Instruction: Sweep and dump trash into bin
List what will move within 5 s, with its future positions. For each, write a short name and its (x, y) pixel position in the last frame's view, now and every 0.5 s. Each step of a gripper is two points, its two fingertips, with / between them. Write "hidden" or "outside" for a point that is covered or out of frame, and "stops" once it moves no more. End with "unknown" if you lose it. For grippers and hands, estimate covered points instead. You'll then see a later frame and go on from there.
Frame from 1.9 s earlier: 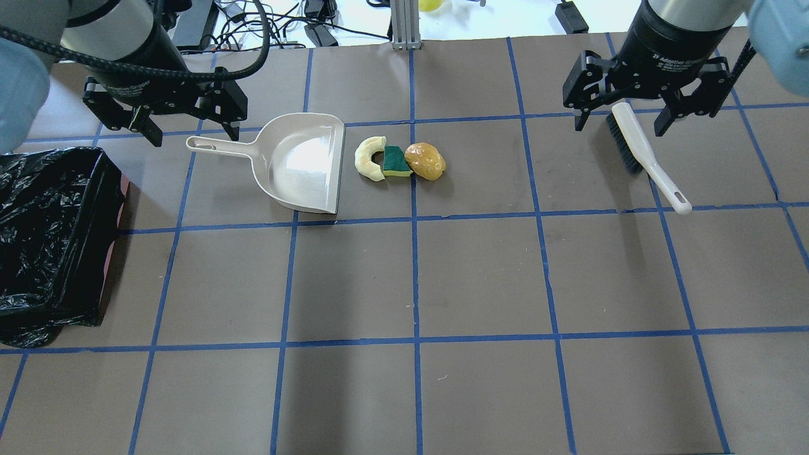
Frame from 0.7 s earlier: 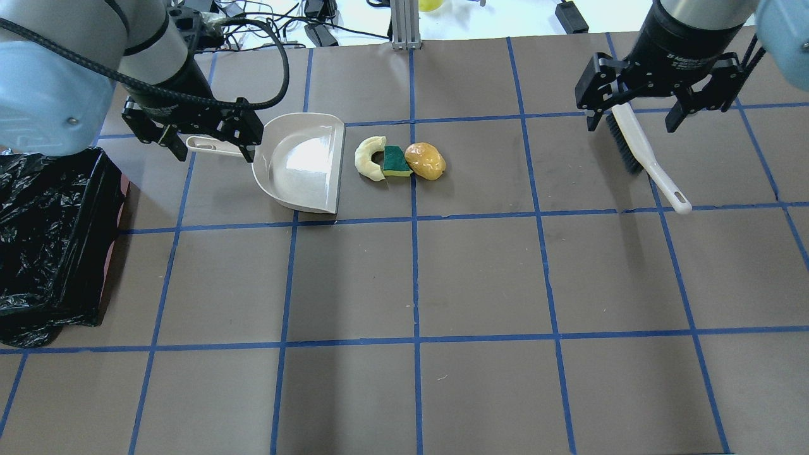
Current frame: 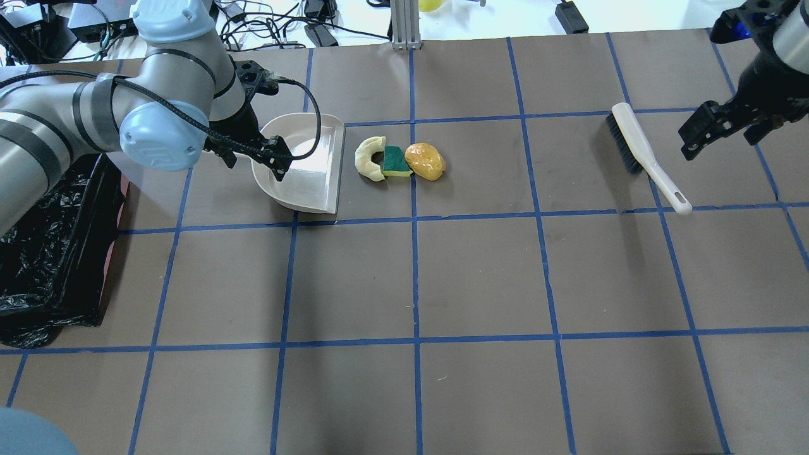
white brush with black bristles: (643, 153) (643, 153) (643, 153) (643, 153) (644, 153) (644, 153) (645, 153) (640, 152) (623, 141) (568, 131) (514, 145)
robot's left gripper: (236, 167)/(280, 178) (230, 143)/(255, 170) (232, 122)/(237, 158) (233, 129)/(225, 164) (221, 130)/(215, 165) (225, 135)/(221, 169) (228, 141)/(224, 173) (228, 152)/(227, 164) stops
robot's right gripper: (686, 155)/(745, 141) (684, 182)/(733, 171) (670, 191)/(713, 178) (655, 197)/(695, 183) (653, 198)/(685, 188) (655, 198)/(680, 192) (656, 198)/(678, 193) (656, 196)/(670, 193) (647, 181)/(659, 178) (577, 172)/(590, 170) (511, 185)/(524, 185)

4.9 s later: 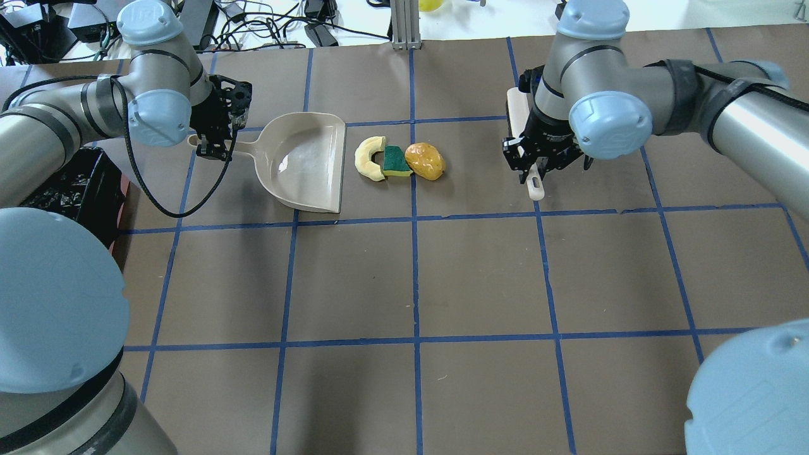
white brush with black bristles: (522, 140) (491, 157) (464, 168) (442, 176) (408, 173) (375, 174) (343, 176) (315, 178) (301, 184) (328, 162) (402, 125)
pale yellow curved food piece: (368, 158) (368, 158) (368, 158) (368, 158) (352, 157) hidden hidden hidden hidden (278, 149) (281, 140)
green and yellow sponge: (397, 161) (397, 161) (397, 161) (396, 161) (375, 159) hidden hidden hidden hidden hidden (301, 142)
orange-brown potato: (425, 161) (425, 161) (425, 161) (422, 159) hidden hidden hidden hidden (316, 135) hidden (320, 116)
robot's right gripper: (524, 181)/(538, 181) (481, 197)/(495, 199) (452, 210)/(466, 211) (432, 218)/(446, 220) (397, 212)/(410, 214) (358, 208)/(371, 211) (320, 210)/(333, 214) (293, 214)/(307, 217) (278, 220)/(291, 223) (290, 207)/(304, 210) (380, 168)/(394, 172)

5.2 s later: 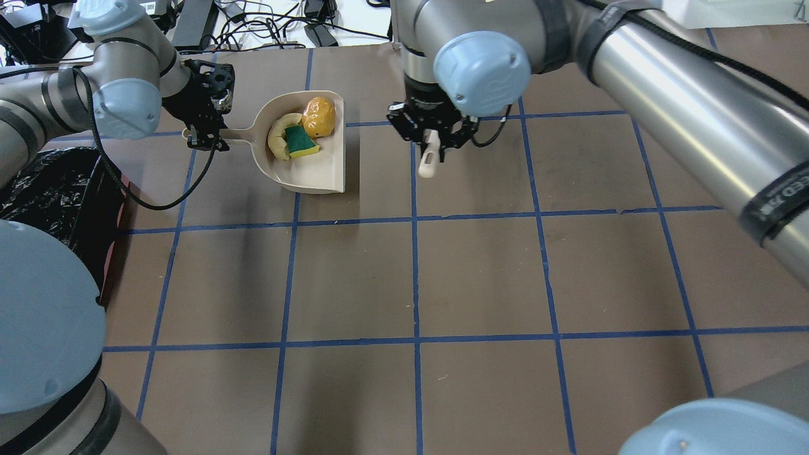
beige dustpan: (291, 140) (259, 118) (150, 113) (37, 131) (0, 164) hidden hidden hidden hidden (75, 103) (179, 124)
white brush with black bristles: (436, 111) (553, 106) (631, 124) (646, 143) (646, 151) (645, 153) (644, 155) (643, 155) (643, 160) (642, 168) (642, 168)
pale yellow curved food piece: (282, 135) (248, 119) (143, 117) (39, 130) hidden hidden (9, 209) (43, 214) (72, 219) stops
green and yellow sponge: (301, 142) (268, 122) (164, 118) (62, 129) hidden hidden (56, 239) (60, 244) stops
orange-brown potato: (320, 116) (283, 89) (179, 77) (60, 92) (0, 129) hidden (71, 201) (79, 196) (86, 192) stops
robot's left gripper: (228, 138)/(226, 152) (196, 132)/(195, 145) (83, 132)/(79, 148) outside outside outside outside outside outside outside (138, 76)/(130, 91)
robot's right gripper: (422, 157)/(437, 160) (553, 146)/(569, 147) (635, 166)/(650, 166) (652, 186)/(667, 186) (651, 191)/(665, 191) (651, 193)/(664, 193) (650, 195)/(663, 195) (649, 196)/(663, 196) (646, 196)/(666, 196) (645, 190)/(674, 190) (663, 154)/(718, 153)

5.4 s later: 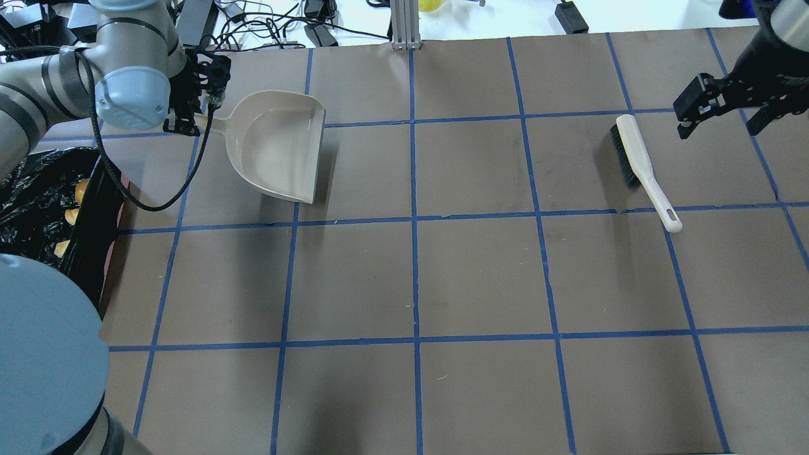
beige dustpan: (268, 142) (275, 148) (282, 154) (287, 160) stops
robot's left gripper: (198, 121)/(195, 135) (217, 140)/(215, 153) (222, 147)/(220, 160) (224, 148)/(222, 161) (226, 147)/(223, 162) (215, 133)/(213, 156) (191, 114)/(196, 139) (166, 123)/(182, 153) (137, 129)/(188, 150) (137, 153)/(201, 151) (118, 164)/(187, 157)
robot's right gripper: (682, 134)/(747, 132) (690, 132)/(760, 128) (689, 139)/(760, 135) (669, 138)/(740, 131) (597, 153)/(664, 144) (595, 158)/(661, 147) (594, 158)/(661, 148) (602, 160)/(670, 149) (610, 159)/(679, 147) stops

